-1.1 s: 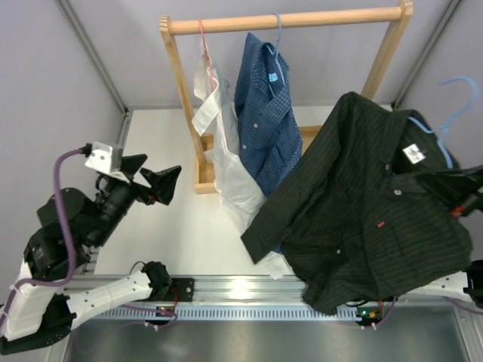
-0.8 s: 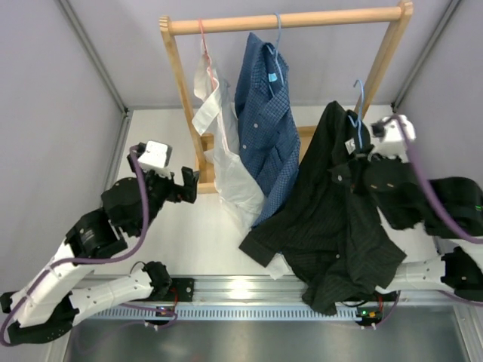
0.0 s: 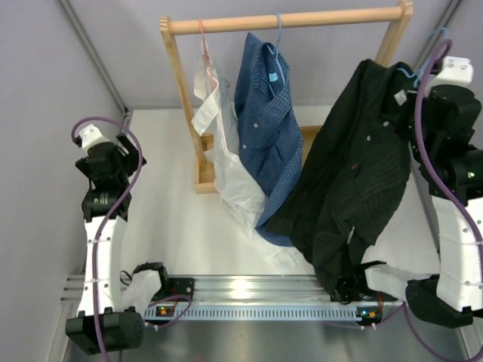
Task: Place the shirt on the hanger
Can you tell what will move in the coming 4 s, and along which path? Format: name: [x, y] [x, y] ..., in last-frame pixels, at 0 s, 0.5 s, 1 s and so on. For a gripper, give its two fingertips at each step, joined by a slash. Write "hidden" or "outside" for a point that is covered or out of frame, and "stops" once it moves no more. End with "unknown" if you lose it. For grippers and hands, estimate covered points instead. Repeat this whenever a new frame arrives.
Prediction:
dark pinstriped shirt: [353, 170] [372, 154] [351, 171] [348, 160] [343, 151] stops
light blue hanger: [415, 84] [435, 83] [372, 91] [369, 65] [364, 55] [363, 62] stops
robot's left gripper: [107, 169]/[133, 152] [118, 166]/[143, 151] [124, 164]/[149, 151] [123, 164]/[148, 151] [125, 163]/[150, 151] [137, 162]/[164, 153] [124, 178]/[154, 169] [123, 190]/[154, 184] [129, 192]/[159, 187]
robot's right gripper: [407, 112]/[408, 112] [422, 111]/[423, 112] [359, 120]/[360, 120] [364, 88]/[365, 88] [355, 79]/[356, 79] [356, 112]/[393, 114] [402, 175]/[444, 182] [388, 191]/[427, 196] [382, 193]/[420, 198]

